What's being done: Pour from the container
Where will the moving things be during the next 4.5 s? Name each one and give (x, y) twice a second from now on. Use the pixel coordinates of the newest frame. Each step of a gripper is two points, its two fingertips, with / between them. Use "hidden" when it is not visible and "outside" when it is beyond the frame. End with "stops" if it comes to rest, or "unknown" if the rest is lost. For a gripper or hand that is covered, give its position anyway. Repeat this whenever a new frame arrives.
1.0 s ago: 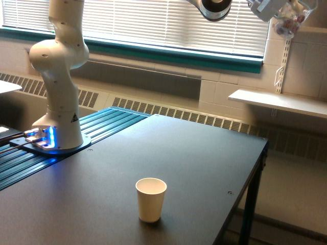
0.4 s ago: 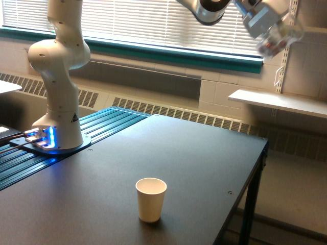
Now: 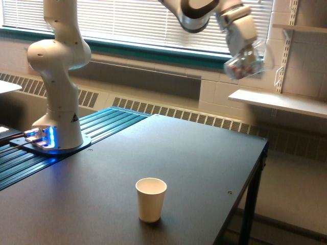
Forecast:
clear plastic cup: (249, 62) (206, 81) (175, 98) (148, 118) (134, 136) (132, 146) (141, 150) (148, 152) (152, 154) (153, 154)
red wrapped candies: (243, 69) (197, 88) (164, 102) (137, 120) (126, 136) (126, 145) (136, 150) (145, 156) (152, 179) (155, 200)
gripper: (250, 64)/(250, 64) (208, 83)/(209, 84) (173, 98)/(174, 99) (143, 120)/(145, 121) (132, 134)/(134, 134) (128, 146)/(131, 146) (137, 149)/(139, 149) (143, 149)/(146, 148) (146, 151)/(149, 150) (146, 149)/(148, 148)

